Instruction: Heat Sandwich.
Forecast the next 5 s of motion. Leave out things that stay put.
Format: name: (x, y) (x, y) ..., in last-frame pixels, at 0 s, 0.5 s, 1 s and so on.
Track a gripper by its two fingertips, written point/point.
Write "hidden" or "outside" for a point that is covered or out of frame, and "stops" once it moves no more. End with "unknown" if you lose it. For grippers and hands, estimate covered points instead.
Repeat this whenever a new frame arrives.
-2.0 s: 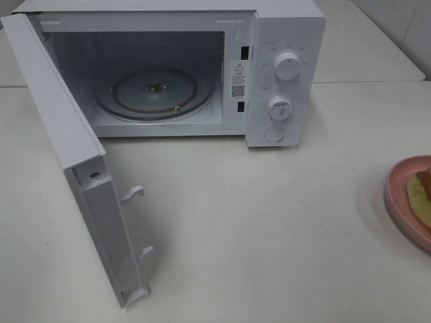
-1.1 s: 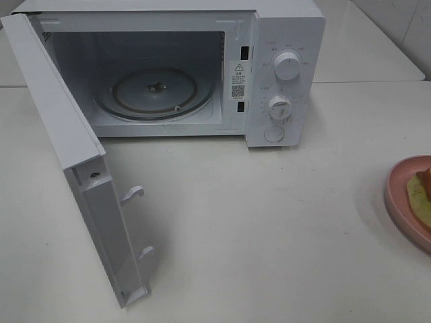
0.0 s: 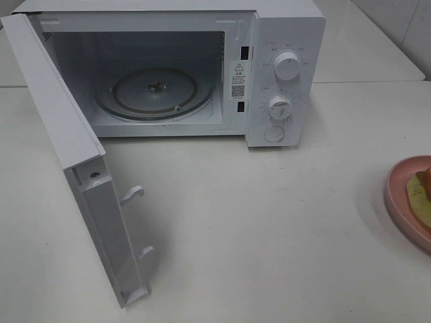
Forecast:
white microwave door: (69, 143) (69, 143) (69, 143) (69, 142) (70, 142) (76, 137) (100, 118) (125, 100) (138, 87) stops
black robot gripper: outside outside outside outside outside (42, 97)/(46, 104) (85, 81)/(89, 86) (127, 64)/(132, 68) (159, 55)/(165, 58) (168, 59)/(174, 61) (177, 62)/(183, 65)

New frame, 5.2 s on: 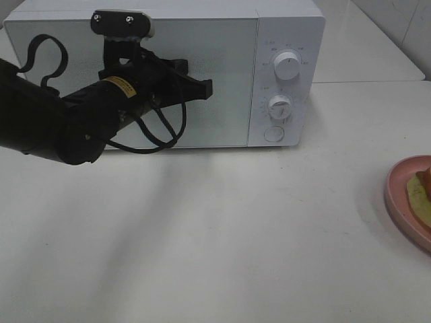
black robot gripper: (180, 63)/(186, 66) (169, 94)/(175, 97) (193, 140)/(197, 145) (183, 179)/(185, 186) (143, 201)/(147, 203) (40, 155)/(45, 155) outside outside outside outside outside

